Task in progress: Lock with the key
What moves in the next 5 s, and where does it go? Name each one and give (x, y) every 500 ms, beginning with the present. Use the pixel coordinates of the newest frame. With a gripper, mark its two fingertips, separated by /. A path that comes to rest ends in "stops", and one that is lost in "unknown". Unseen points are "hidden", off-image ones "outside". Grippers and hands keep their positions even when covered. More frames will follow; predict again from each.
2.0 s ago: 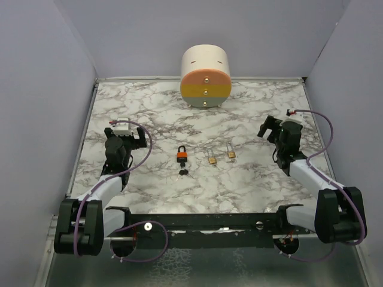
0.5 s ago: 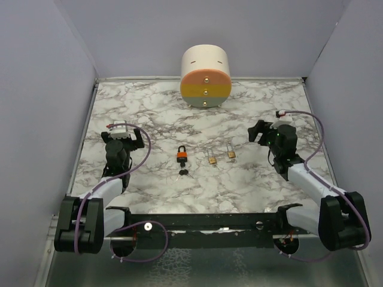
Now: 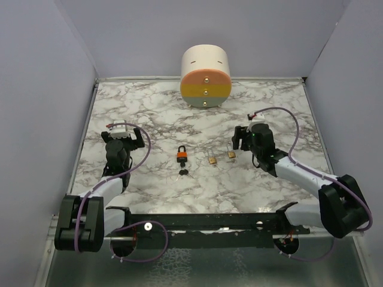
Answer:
robot's left gripper: (119, 132)/(139, 130) (121, 132)/(141, 130) (133, 128)/(153, 130) (133, 129)/(153, 131) (133, 129)/(153, 131) (132, 129)/(152, 131) (131, 129)/(152, 131) (131, 129)/(151, 130) (130, 130)/(151, 131) (130, 130)/(151, 131) (129, 126)/(149, 127)
robot's right gripper: (233, 138)/(248, 136) (227, 149)/(242, 146) (227, 154)/(241, 151) (227, 155)/(239, 153) (227, 155)/(237, 153) (228, 153)/(235, 153) (227, 154)/(236, 153) (227, 154)/(235, 154) (228, 154)/(235, 154) (229, 155)/(235, 155) (224, 151)/(230, 150)

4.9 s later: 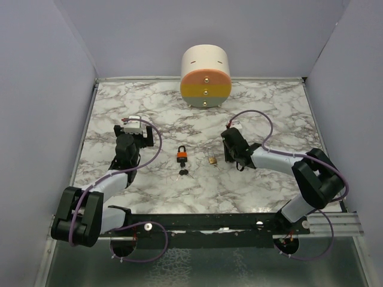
small brass padlock: hidden (215, 127) (212, 136) (228, 131) (224, 143) (223, 145) (223, 147) (223, 147) (222, 144) (219, 139) (218, 137)
robot's left gripper: (130, 129)/(150, 129) (130, 116)/(151, 117) (156, 109)/(174, 117) (181, 119)/(191, 135) (197, 134)/(199, 145) (204, 134)/(205, 143) (212, 141)/(213, 147) (219, 143)/(219, 147) (219, 142)/(219, 143) (218, 134)/(218, 135) (216, 133)/(217, 134)
robot's right gripper: (228, 154)/(233, 153) (215, 135)/(220, 132) (214, 143)/(218, 137) (228, 139)/(232, 133) (226, 149)/(228, 142) (226, 153)/(227, 146) (225, 153)/(227, 146) (225, 153)/(227, 147) (225, 150)/(227, 144) (216, 144)/(219, 138) (217, 143)/(221, 137)

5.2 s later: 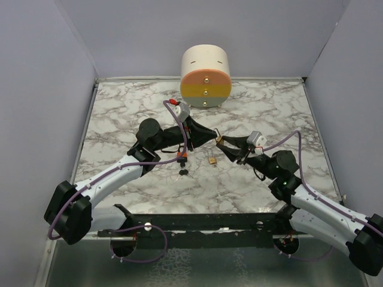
small brass padlock: (218, 137) (218, 136) (218, 135) (219, 136) (220, 136) (220, 134) (220, 133) (223, 132) (222, 132) (219, 131) (216, 130)
robot's left gripper: (216, 133)/(217, 134) (217, 133)/(217, 134) (217, 133)/(217, 133) (217, 133)/(217, 134) (218, 133)/(218, 134) (217, 133)/(217, 134) (219, 132)/(220, 133) (223, 133)/(223, 134) (222, 133)/(223, 134) (218, 128)/(223, 133) (207, 129)/(212, 136)
robot's right gripper: (217, 143)/(221, 137) (217, 143)/(221, 137) (216, 141)/(220, 135) (218, 142)/(222, 136) (219, 142)/(223, 136) (218, 140)/(222, 135) (218, 138)/(223, 132) (220, 136)/(225, 130) (219, 137)/(224, 131) (216, 136)/(220, 131) (214, 133)/(219, 127)

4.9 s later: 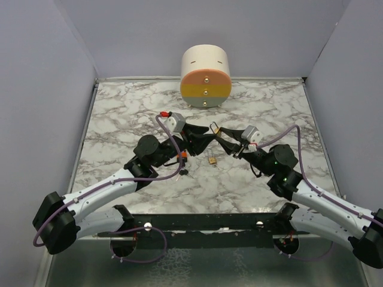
small brass padlock: (216, 130) (214, 129) (214, 130) (213, 131) (213, 131) (210, 130) (208, 127) (207, 123) (213, 128) (221, 135) (229, 141)
small silver key: hidden hidden hidden hidden hidden (213, 138) (211, 133) (209, 129) (214, 134) (222, 142) (229, 149)
robot's left gripper: (210, 129)/(216, 135) (204, 127)/(210, 134) (208, 125)/(215, 132) (212, 127)/(213, 129) (214, 128)/(214, 128) (206, 122)/(206, 122) (193, 107)/(193, 107) (205, 115)/(205, 115) (219, 131)/(219, 131) (229, 136)/(229, 137) (230, 137)/(230, 138)
robot's right gripper: (215, 134)/(220, 128) (213, 134)/(218, 128) (212, 135)/(216, 129) (211, 136)/(215, 130) (211, 135)/(216, 130) (208, 145)/(220, 130) (221, 129)/(240, 119) (233, 124)/(240, 116) (235, 141)/(237, 130) (234, 145)/(234, 138) (232, 148)/(233, 137)

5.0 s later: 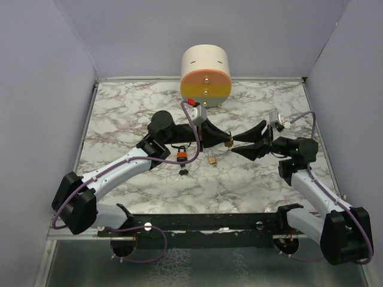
small brass padlock: (229, 141) (229, 140) (230, 139) (226, 131) (223, 122) (231, 136) (239, 146) (237, 154) (237, 154) (237, 153) hidden
small silver key: (229, 149) (230, 149) hidden hidden (233, 139) (248, 135) (259, 133) (256, 138) hidden hidden hidden
robot's left gripper: (230, 137)/(230, 138) (231, 138)/(231, 138) (231, 137)/(232, 137) (226, 125)/(226, 125) (222, 116)/(222, 116) (230, 137)/(230, 137) (240, 143)/(241, 143) (239, 151)/(239, 151) (238, 151)/(239, 151) (236, 149)/(240, 149) (233, 147)/(242, 149)
robot's right gripper: (232, 148)/(232, 137) (230, 148)/(230, 142) (229, 145)/(229, 144) (228, 144)/(229, 142) (236, 134)/(237, 133) (256, 129)/(258, 129) (258, 136)/(260, 136) (255, 141)/(256, 141) (252, 149)/(253, 149) (249, 150)/(251, 150) (249, 152)/(250, 152)

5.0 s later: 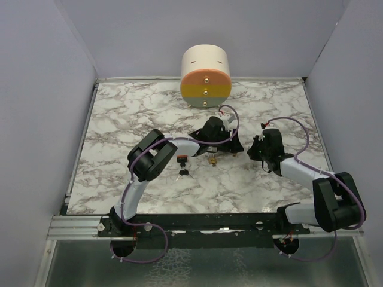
robot's left gripper: (234, 147)/(243, 149) (234, 149)/(236, 149) (232, 148)/(238, 150) (233, 150)/(239, 152) (234, 152)/(236, 153) (237, 151)/(245, 153) (234, 154)/(243, 155) (231, 155)/(240, 156) (226, 132)/(237, 136) (205, 130)/(218, 134) (173, 121)/(188, 122)
robot's right gripper: (249, 152)/(250, 152) (249, 152)/(250, 152) (249, 152)/(250, 152) (249, 151)/(251, 151) (250, 150)/(251, 150) (250, 150)/(251, 150) (250, 150)/(251, 150) (250, 151)/(251, 151) (246, 151)/(251, 152) (235, 135)/(253, 135) (224, 125)/(239, 120)

